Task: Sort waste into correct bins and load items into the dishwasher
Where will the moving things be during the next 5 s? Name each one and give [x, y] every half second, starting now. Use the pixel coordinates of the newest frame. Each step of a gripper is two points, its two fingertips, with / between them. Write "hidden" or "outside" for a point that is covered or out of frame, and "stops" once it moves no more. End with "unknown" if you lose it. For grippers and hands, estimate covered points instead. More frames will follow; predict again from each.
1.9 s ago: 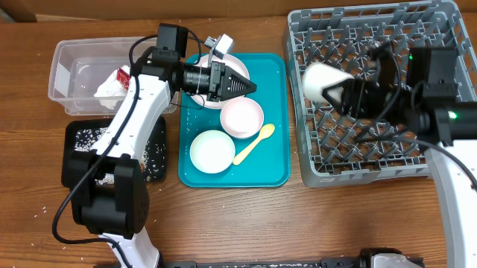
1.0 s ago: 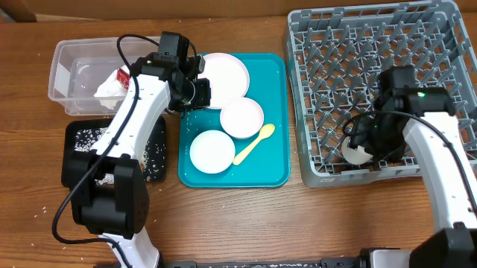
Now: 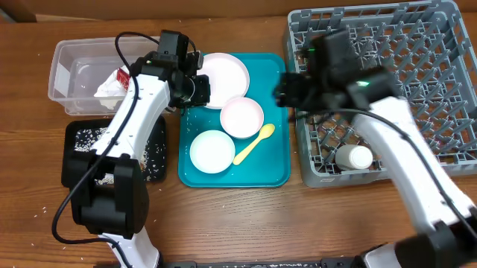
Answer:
pink bowl: [241, 118] [241, 118] [241, 118] [246, 112] hidden hidden [359, 25] [358, 27] [341, 32] [323, 49] [317, 51]
robot's left gripper: [202, 99]/[208, 98] [180, 77]/[185, 75] [151, 81]/[185, 72] stops
robot's right gripper: [274, 95]/[299, 99] [255, 112]/[269, 115] [259, 116]/[263, 117] [265, 118]/[265, 118] [364, 26]/[364, 26] [389, 8]/[389, 8] [369, 28]/[369, 28] [365, 35]/[365, 35] [345, 40]/[354, 38] [312, 43]/[328, 40] [263, 75]/[288, 67]

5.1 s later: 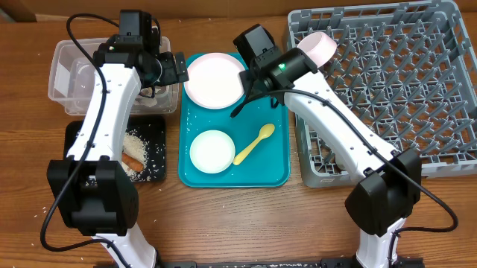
white bowl: [212, 151] [212, 151] [226, 147] [340, 54] [366, 47] [356, 70] [355, 79] [348, 87] [340, 96] [336, 100] [336, 100]
robot's right gripper: [246, 90]/[268, 84] [229, 149]/[240, 149] [250, 148]/[250, 148] [369, 69]/[370, 69] [368, 62]/[368, 62] [373, 75]/[373, 75] [362, 86]/[362, 86] [303, 97]/[329, 86] [231, 59]/[257, 59] [236, 87]/[251, 90] [246, 94]/[246, 94]

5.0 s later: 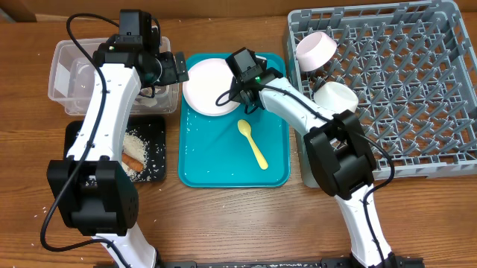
pink plate: [213, 87] [291, 62] [369, 36] [408, 28] [389, 47] [378, 58] stops
yellow spoon: [252, 143] [252, 143] [252, 143] [252, 143] [252, 143] [252, 143] [252, 143] [249, 142] [242, 141] [240, 143] [238, 145]
robot's right gripper: [246, 94]/[246, 94] [278, 60]/[279, 60] [403, 30]/[403, 30] [417, 62]/[418, 62] [392, 60]/[425, 76] [273, 70]/[308, 67] [233, 125]/[256, 124] [236, 132]/[253, 133] [243, 134]/[245, 134] [239, 139]/[247, 140] [226, 131]/[244, 129]

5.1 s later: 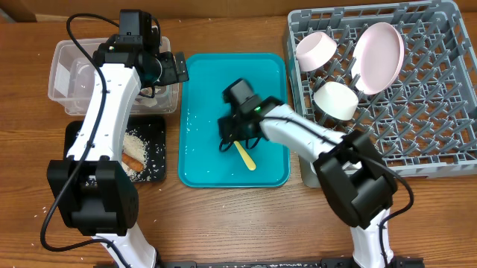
yellow spoon: [238, 145] [228, 143] [207, 142] [190, 141] [189, 141] [188, 141] [190, 140] [203, 132] [273, 111] [379, 105] [390, 136]
robot's right gripper: [221, 136]/[240, 132] [226, 137]/[226, 137] [229, 149]/[229, 149] [219, 155]/[219, 155] [210, 147]/[225, 142] [189, 151]/[197, 133] [192, 145]/[196, 134] [201, 147]/[203, 143] [259, 96]/[264, 95] [388, 103]/[391, 107] [376, 93]/[393, 120]

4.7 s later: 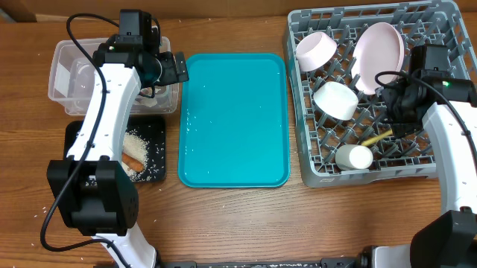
robot's left gripper: [150, 81]/[184, 72] [150, 81]/[184, 72] [150, 81]/[184, 72] [150, 81]/[184, 72] [150, 81]/[184, 72] [150, 81]/[184, 72] [150, 81]/[184, 72] [144, 79]/[180, 71] [102, 51]/[149, 41] [110, 115]/[152, 107] [118, 158]/[157, 151]
robot's right gripper: [382, 98]/[394, 125] [378, 94]/[412, 121] [415, 161]/[460, 188] [392, 140]/[429, 155] [365, 144]/[397, 151] stops

